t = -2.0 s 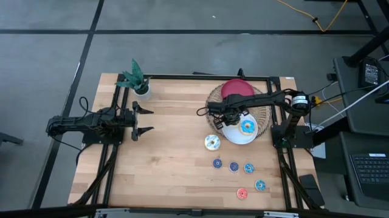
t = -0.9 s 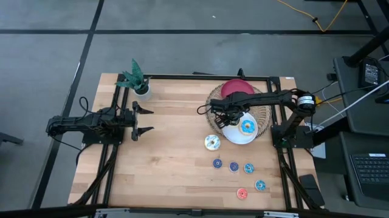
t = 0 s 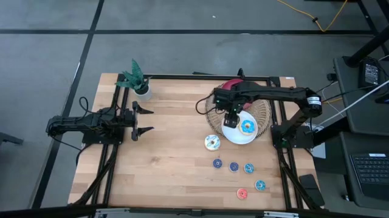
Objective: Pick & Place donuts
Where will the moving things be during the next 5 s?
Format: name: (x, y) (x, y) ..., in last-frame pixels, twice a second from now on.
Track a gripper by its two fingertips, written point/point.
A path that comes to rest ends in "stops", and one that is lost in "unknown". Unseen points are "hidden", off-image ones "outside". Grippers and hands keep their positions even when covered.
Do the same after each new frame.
robot's right gripper: (229, 118)/(231, 111) (237, 115)/(238, 107) (242, 110)/(243, 103) (239, 102)/(241, 94) (246, 98)/(247, 90) (249, 93)/(250, 84) (244, 92)/(246, 83) (228, 106)/(229, 98) (220, 125)/(220, 117) (221, 138)/(220, 130) (225, 142)/(224, 135)

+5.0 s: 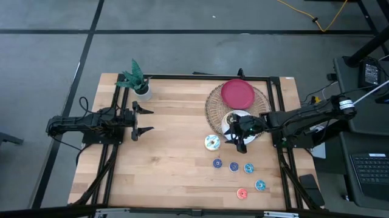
white donut with blue drizzle: (212, 142) (212, 142) (212, 142) (212, 142) (212, 142) (213, 142) (208, 141) (198, 140) (198, 144) (212, 158) (227, 170)
robot's right gripper: (225, 142)/(224, 135) (230, 149)/(229, 142) (228, 152)/(226, 144) (220, 151)/(217, 143) (216, 151)/(213, 144) (215, 149)/(214, 145) (210, 147)/(209, 146) (199, 144)/(198, 142) (202, 147)/(201, 146) (217, 163)/(216, 163) (237, 176)/(236, 175)

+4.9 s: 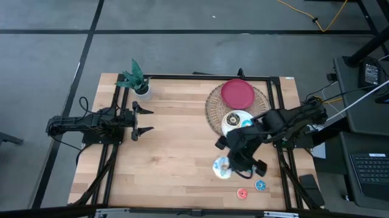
white donut with blue drizzle: (223, 168) (236, 176) (233, 168) (220, 152) (219, 127) (232, 92) (250, 45) (256, 7) (235, 11) (209, 34) (189, 56)
robot's right gripper: (231, 172)/(230, 171) (248, 182)/(247, 181) (241, 172)/(240, 171) (227, 158)/(227, 157) (214, 136)/(214, 135) (222, 116)/(221, 114) (250, 56)/(250, 54) (254, 5)/(255, 4) (230, 17)/(231, 16) (205, 43)/(205, 42) (187, 61)/(187, 60)

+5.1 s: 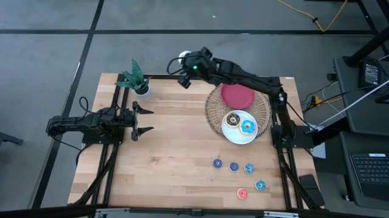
white donut with blue drizzle: (187, 59) (191, 75) (194, 84) hidden hidden hidden hidden (236, 137) stops
robot's right gripper: (185, 64)/(186, 63) (181, 74)/(181, 74) (189, 95)/(189, 94) (205, 118)/(205, 118) (221, 132)/(222, 131) (233, 138)/(233, 138) (233, 142)/(235, 139) (232, 143)/(235, 137) (229, 145)/(230, 138) (227, 151)/(224, 143) (233, 168)/(229, 160)

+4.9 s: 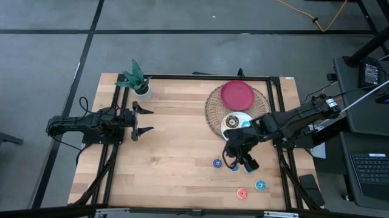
small light blue donut: (249, 168) (249, 168) hidden hidden (249, 168) (249, 168) (249, 168) (249, 169) (249, 169) (252, 173) (239, 173)
robot's right gripper: (232, 165)/(227, 157) (234, 175)/(236, 168) (233, 176)/(237, 172) (244, 169)/(248, 166) (250, 167)/(255, 164) (249, 166)/(253, 163) (250, 168)/(254, 165) (250, 169)/(254, 166) (251, 169)/(252, 168) (254, 173)/(255, 172) (243, 176)/(244, 175)

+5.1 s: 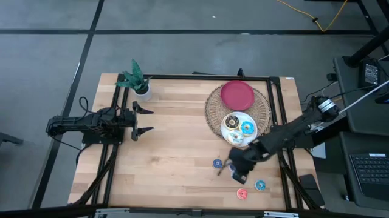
small light blue donut: (235, 173) (206, 153) (208, 130) (210, 115) (216, 102) (223, 90) (232, 81) (238, 85) (243, 94) stops
robot's right gripper: (238, 174)/(238, 173) (209, 153)/(209, 152) (209, 130)/(210, 130) (212, 117)/(213, 116) (218, 102)/(219, 101) (225, 90)/(225, 90) (234, 79)/(235, 79) (240, 85)/(241, 85) (245, 94)/(245, 94) (245, 96)/(246, 95) (245, 96)/(248, 95)

